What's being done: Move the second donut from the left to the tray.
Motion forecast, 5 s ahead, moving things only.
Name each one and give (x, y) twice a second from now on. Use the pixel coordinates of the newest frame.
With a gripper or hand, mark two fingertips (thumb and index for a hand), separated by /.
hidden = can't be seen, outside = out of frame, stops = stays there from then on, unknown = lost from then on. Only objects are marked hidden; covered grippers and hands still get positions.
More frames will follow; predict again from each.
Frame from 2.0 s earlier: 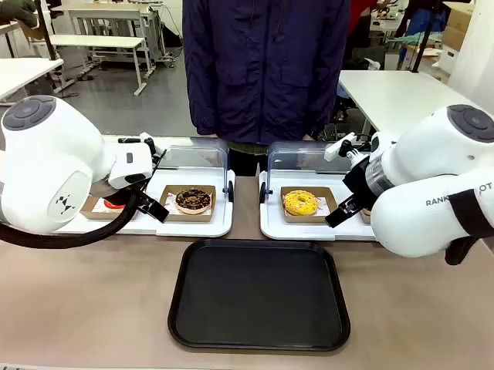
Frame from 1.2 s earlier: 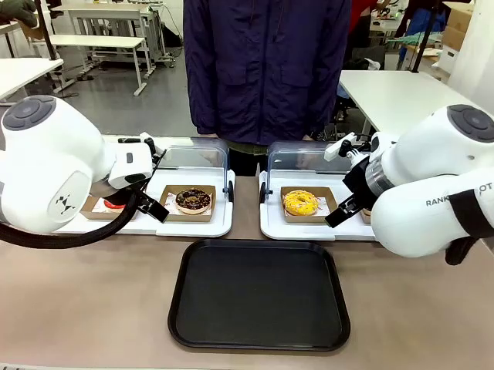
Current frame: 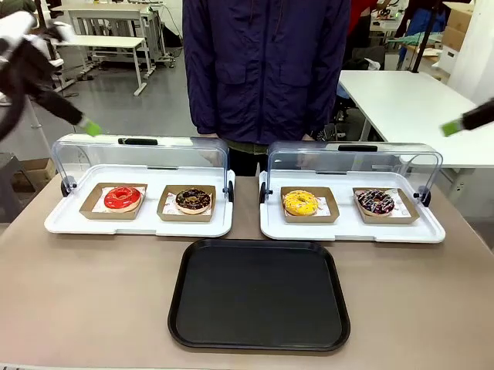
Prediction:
robot's left gripper: (92, 133)/(81, 122) (20, 130)/(25, 117) (21, 138)/(27, 125) stops
robot's right gripper: (478, 120)/(457, 131) outside outside outside stops

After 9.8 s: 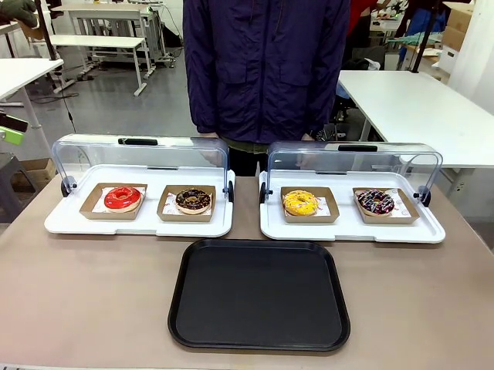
hand on the left: (219, 157)/(216, 165) (219, 157)/(216, 165) (219, 156)/(215, 164) (216, 153)/(213, 162) (205, 138)/(202, 153) (194, 123)/(192, 144) (190, 123)/(191, 145) (186, 123)/(191, 145) (189, 122)/(191, 144) stops
hand on the right: (298, 159)/(299, 167) (298, 159)/(300, 167) (298, 159)/(300, 167) (298, 159)/(300, 167) (295, 159)/(296, 167) (293, 159)/(293, 167) (276, 157)/(277, 166) (286, 159)/(287, 167) (295, 159)/(297, 168) (302, 160)/(304, 168) (298, 160)/(300, 168)
robot's left gripper: (20, 140)/(25, 127) (20, 140)/(25, 127) (20, 140)/(25, 127) (20, 140)/(25, 127) (20, 140)/(25, 127) (20, 140)/(25, 127) (20, 140)/(25, 127) (20, 140)/(25, 127) (33, 134)/(43, 116) (97, 167)/(114, 144) (145, 210)/(156, 183)

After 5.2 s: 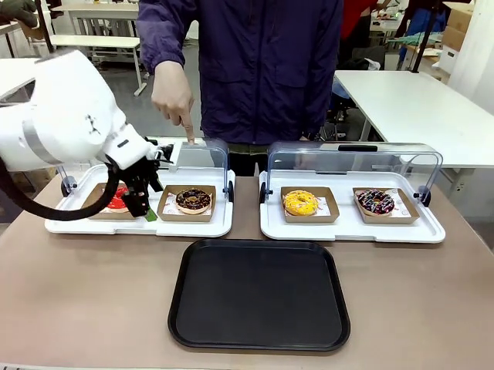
chocolate sprinkle donut in cardboard box: (188, 203) (188, 203) (188, 203) (188, 203) (188, 203) (188, 203) (189, 203) (189, 203) (187, 200) (189, 190) (190, 184)
hand on the left: (190, 120)/(191, 143) (188, 120)/(192, 143) (187, 120)/(191, 143) (187, 120)/(192, 143) (188, 120)/(192, 143) (188, 120)/(192, 143) (188, 120)/(192, 143) (195, 121)/(198, 142) (222, 129)/(220, 137) (223, 144)/(220, 152) (224, 156)/(219, 164)
robot's left gripper: (153, 218)/(161, 191) (159, 219)/(164, 194) (159, 220)/(165, 195) (158, 223)/(165, 197) (165, 223)/(171, 197) (168, 225)/(173, 204) (169, 222)/(172, 210) (170, 220)/(170, 217) (169, 220)/(169, 219) (172, 216)/(172, 216) (170, 199)/(170, 198)

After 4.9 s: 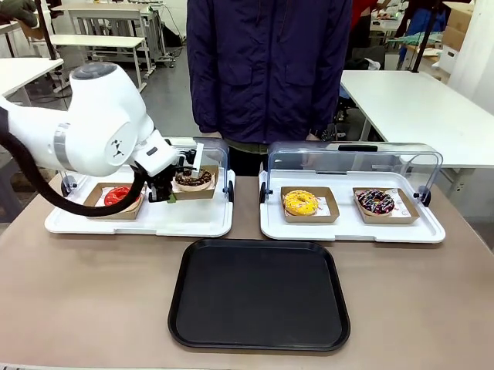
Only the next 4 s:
chocolate sprinkle donut in cardboard box: (190, 182) (190, 194) (203, 213) (230, 240) (250, 263) (254, 273) (256, 279) stops
robot's left gripper: (172, 200)/(172, 199) (166, 209)/(166, 209) (182, 234)/(182, 233) (210, 262)/(210, 261) (231, 292)/(231, 291) (231, 306)/(231, 305) (231, 325)/(235, 286) (234, 312)/(237, 279) (228, 299)/(233, 254)

